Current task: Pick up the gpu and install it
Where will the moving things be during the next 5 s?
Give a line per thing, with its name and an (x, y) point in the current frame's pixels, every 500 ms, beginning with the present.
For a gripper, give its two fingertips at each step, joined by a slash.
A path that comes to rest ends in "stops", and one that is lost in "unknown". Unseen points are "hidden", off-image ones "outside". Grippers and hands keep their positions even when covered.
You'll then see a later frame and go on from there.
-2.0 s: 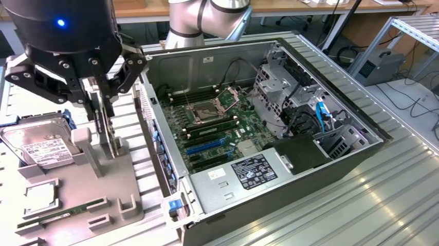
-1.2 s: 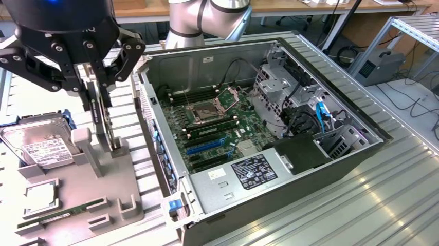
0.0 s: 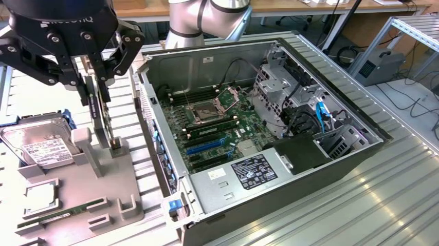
graphics card: (98, 105) (104, 104) (119, 101) (140, 97) (159, 94) (178, 91) (198, 87) (219, 81) (240, 76) (255, 70) (271, 66)
gripper: (103, 97)/(89, 99) (109, 96)/(94, 98) (125, 93)/(111, 95) (142, 90)/(129, 92) (160, 86)/(148, 89) (184, 82)/(173, 84) (201, 79)/(191, 81) (225, 74)/(215, 76) (247, 70)/(238, 72) (263, 67)/(254, 69) (280, 64)/(272, 65)

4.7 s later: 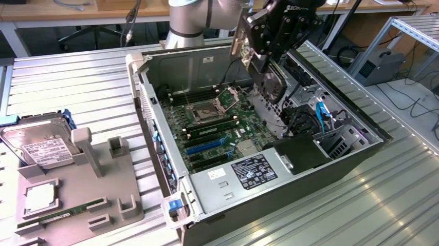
graphics card: (262, 68) (277, 65) (288, 62) (294, 61) stops
gripper: (269, 66)/(261, 67) (286, 63)/(278, 64) (300, 60)/(293, 62) (305, 59)/(298, 61) stops

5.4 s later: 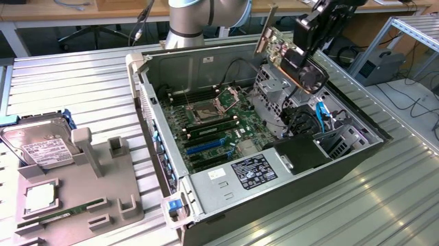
graphics card: (292, 61) (291, 61) (289, 61) (288, 61) (286, 62) (285, 64) (284, 65) (284, 67) stops
gripper: (304, 59)/(299, 62) (303, 59)/(298, 62) (302, 59)/(298, 63) (301, 60)/(299, 64) (300, 60)/(299, 65) (299, 60)/(300, 66) (299, 61)/(300, 66) (298, 61)/(301, 67) stops

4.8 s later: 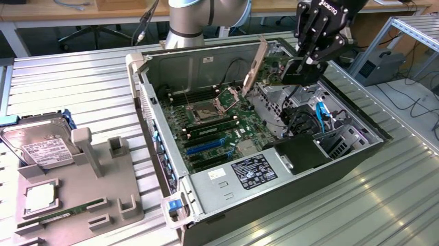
graphics card: (283, 70) (280, 69) (277, 69) (275, 69) (272, 69) (272, 69) (272, 69) (270, 70) (268, 71) (264, 73) (260, 76)
gripper: (297, 64)/(302, 70) (294, 63)/(299, 69) (292, 61)/(296, 67) (290, 61)/(294, 67) (288, 61)/(292, 67) (288, 61)/(292, 67) (288, 61)/(292, 67) (287, 61)/(292, 67) (284, 62)/(288, 68) (280, 65)/(284, 71) (277, 68)/(281, 74)

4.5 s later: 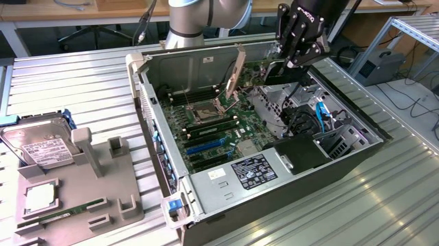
graphics card: (264, 73) (260, 76) (255, 78) (251, 81) (242, 84) (235, 86) (234, 87) (233, 88) (232, 91) (230, 96) (224, 108)
gripper: (280, 65)/(284, 71) (277, 68)/(281, 74) (271, 70)/(275, 77) (266, 72)/(270, 79) (256, 74)/(260, 81) (249, 77)/(252, 83) (247, 77)/(251, 84) (247, 79)/(250, 85) (245, 82)/(249, 88) (245, 85)/(248, 91) (237, 97)/(240, 103)

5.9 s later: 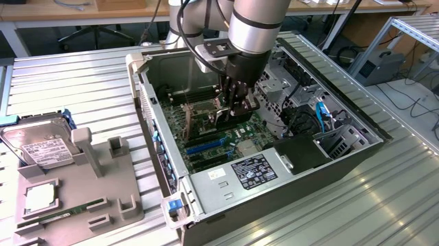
graphics card: (217, 120) (217, 121) (217, 121) (217, 122) (216, 122) (216, 123) (215, 124) (215, 124) (213, 126) stops
gripper: (227, 111)/(230, 117) (227, 111)/(230, 117) (227, 112)/(230, 118) (227, 112)/(230, 118) (226, 112)/(230, 118) (225, 113)/(229, 119) (225, 114)/(228, 120) (224, 115)/(228, 120) (223, 117)/(226, 122) stops

